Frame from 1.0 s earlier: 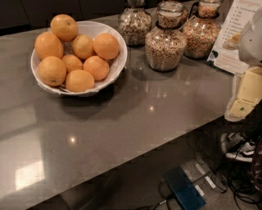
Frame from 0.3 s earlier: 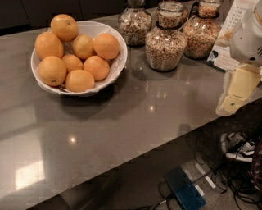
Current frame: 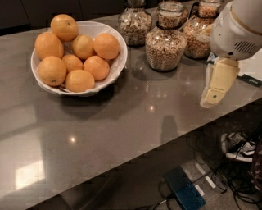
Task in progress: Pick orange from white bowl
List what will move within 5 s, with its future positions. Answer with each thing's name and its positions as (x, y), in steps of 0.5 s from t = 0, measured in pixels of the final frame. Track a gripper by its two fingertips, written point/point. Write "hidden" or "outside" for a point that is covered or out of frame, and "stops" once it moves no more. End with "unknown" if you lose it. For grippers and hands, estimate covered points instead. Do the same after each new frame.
robot gripper: (205, 105)/(199, 38) (194, 98)/(187, 33) (186, 96)/(179, 32) (166, 84)/(156, 22) (149, 72)/(137, 12) (148, 71)/(136, 11) (143, 69)/(132, 9) (137, 67)/(127, 8) (129, 66)/(120, 9) (127, 65)/(120, 9) (122, 62)/(117, 8)

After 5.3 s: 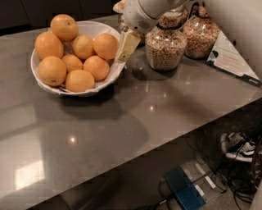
orange: (106, 46) (106, 46) (106, 46) (106, 46) (106, 46) (106, 46) (106, 46) (106, 46) (106, 46) (106, 46) (101, 42)
robot gripper: (119, 61)/(115, 8) (116, 58)/(112, 10) (114, 56)/(110, 14) (112, 57)/(108, 18) (109, 58)/(105, 22) (107, 60)/(103, 26) (107, 62)/(103, 32) (106, 60)/(102, 34) (106, 59)/(102, 34) (106, 59)/(102, 34) (102, 57)/(97, 29)

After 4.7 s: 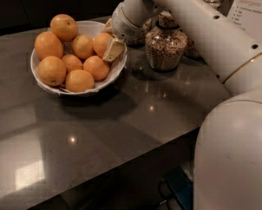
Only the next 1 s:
orange: (106, 46) (100, 41) (97, 37)
robot gripper: (106, 59)/(102, 34) (101, 56)/(96, 27) (101, 54)/(93, 21)

